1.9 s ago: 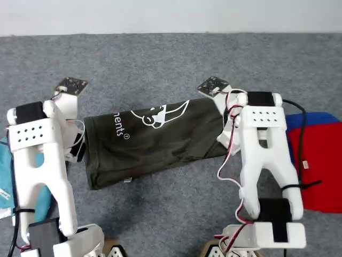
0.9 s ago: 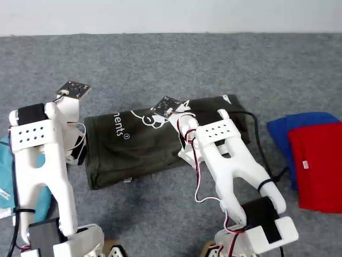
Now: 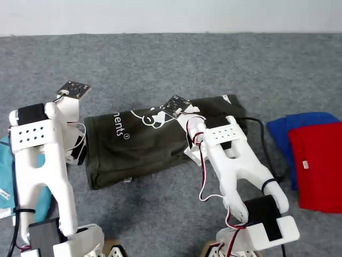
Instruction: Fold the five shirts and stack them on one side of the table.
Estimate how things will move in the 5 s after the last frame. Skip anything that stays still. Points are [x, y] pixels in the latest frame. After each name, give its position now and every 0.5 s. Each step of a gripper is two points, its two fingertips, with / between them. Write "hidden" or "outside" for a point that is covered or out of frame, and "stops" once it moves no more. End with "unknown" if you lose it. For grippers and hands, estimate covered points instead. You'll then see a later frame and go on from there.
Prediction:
dark olive printed shirt: [163, 141] [163, 141] [163, 141] [163, 141] [163, 141] [163, 141] [162, 141] [161, 140] [160, 138] [158, 135] [166, 134]
left gripper: [76, 164]/[81, 164] [76, 166]/[81, 167] [76, 163]/[85, 161] [75, 160]/[90, 155] [74, 156]/[94, 150] [79, 154]/[94, 150] [85, 153]/[93, 150] [94, 147]/[98, 146] [107, 136]/[112, 135] [121, 124]/[125, 124] [160, 124]/[164, 125]
right gripper: [198, 157]/[201, 155] [193, 149]/[197, 147] [197, 147]/[201, 145] [200, 144]/[205, 142] [204, 142]/[208, 140] [204, 142]/[209, 141] [204, 143]/[209, 141] [213, 143]/[218, 141] [234, 142]/[238, 141] [254, 142]/[259, 141] [255, 147]/[260, 146]

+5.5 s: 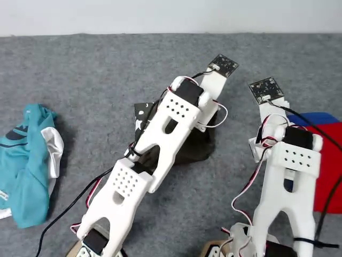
left gripper: [199, 124]/[203, 126] [198, 114]/[209, 118] [145, 87]/[150, 87] [134, 114]/[138, 114] [134, 118]/[138, 118] stops
right gripper: [256, 152]/[261, 151] [271, 156]/[276, 156] [228, 139]/[232, 138] [185, 109]/[190, 108] [164, 110]/[168, 109] [174, 126]/[178, 124] [197, 132]/[201, 131] [217, 140]/[221, 138] [207, 130]/[212, 128] [196, 116]/[201, 115] [200, 113]/[204, 112]

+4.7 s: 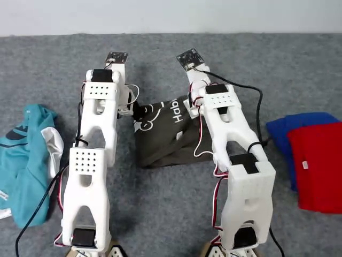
left gripper: [134, 119]/[138, 119] [134, 119]/[139, 119] [135, 119]/[139, 119] [139, 114]/[143, 114] [150, 118]/[155, 118] [157, 123]/[161, 123] [157, 124]/[161, 124] [157, 124]/[161, 124] [157, 125]/[161, 125] [156, 121]/[161, 121] [156, 112]/[161, 112]
right gripper: [196, 113]/[200, 111] [203, 120]/[207, 119] [214, 122]/[218, 120] [211, 125]/[216, 124] [199, 131]/[203, 129] [195, 135]/[200, 133] [201, 140]/[205, 139] [215, 148]/[220, 146] [227, 151]/[232, 149] [223, 140]/[228, 138] [214, 129]/[220, 125]

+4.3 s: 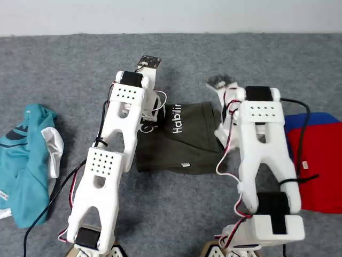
dark olive printed shirt: [180, 138] [180, 136] [180, 134] [180, 133] [180, 133] [179, 133] [233, 106] [267, 124] [300, 141] [330, 158] [329, 164]
left gripper: [157, 125]/[161, 125] [156, 116]/[161, 116] [156, 106]/[160, 106] [153, 102]/[157, 102] [151, 101]/[156, 101] [151, 101]/[156, 101] [151, 108]/[156, 108] [151, 108]/[156, 109] [151, 108]/[156, 109] [151, 109]/[156, 109] [151, 112]/[155, 113]
right gripper: [227, 145]/[231, 143] [218, 133]/[224, 130] [208, 122]/[216, 117] [201, 122]/[211, 116] [199, 126]/[206, 122] [200, 124]/[205, 122] [254, 95]/[259, 94] outside outside outside outside

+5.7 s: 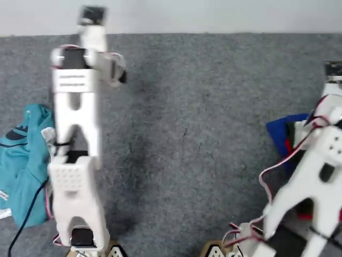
teal printed shirt: [22, 163] [22, 163] [22, 163] [37, 153] [74, 128] [122, 136] [156, 169] [152, 155] [138, 125] [132, 121] [171, 145]
left gripper: [119, 83]/[124, 82] [45, 123]/[53, 117] [13, 172]/[21, 163] [33, 153]/[37, 150] [66, 113]/[71, 111] [103, 95]/[108, 94] [133, 107]/[138, 106] [141, 96]/[146, 95] [116, 65]/[120, 63] [121, 76]/[125, 75] [183, 129]/[200, 120]
right gripper: [299, 143]/[304, 145] [274, 153]/[278, 153] [272, 153]/[277, 153] [272, 153]/[277, 153] [272, 153]/[277, 153] [272, 154]/[277, 154] [271, 154]/[276, 154] [271, 155]/[276, 155] [267, 155]/[271, 155] [261, 153]/[266, 153] [260, 153]/[265, 153]

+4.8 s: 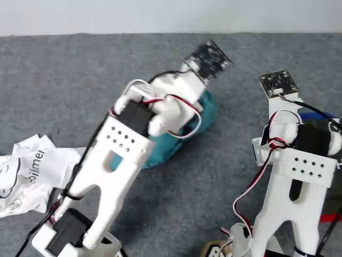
teal printed shirt: [166, 134] [174, 151] [174, 152] [174, 152] [175, 151] [200, 141] [204, 140] [200, 142] [196, 145] stops
left gripper: [188, 114]/[192, 114] [160, 137]/[180, 126] [111, 139]/[122, 133] [111, 140]/[123, 135] [111, 140]/[123, 135] [122, 142]/[134, 138] [126, 148]/[137, 144] [120, 148]/[130, 145] [111, 148]/[121, 144] [108, 148]/[118, 143] [108, 148]/[118, 143]
right gripper: [260, 153]/[265, 153] [241, 155]/[247, 153] [196, 158]/[203, 154] [203, 132]/[215, 135] [222, 139]/[227, 139] [251, 121]/[255, 121] [248, 116]/[255, 117] [239, 123]/[248, 124] [232, 132]/[242, 133] [197, 150]/[208, 150] [178, 161]/[186, 160]

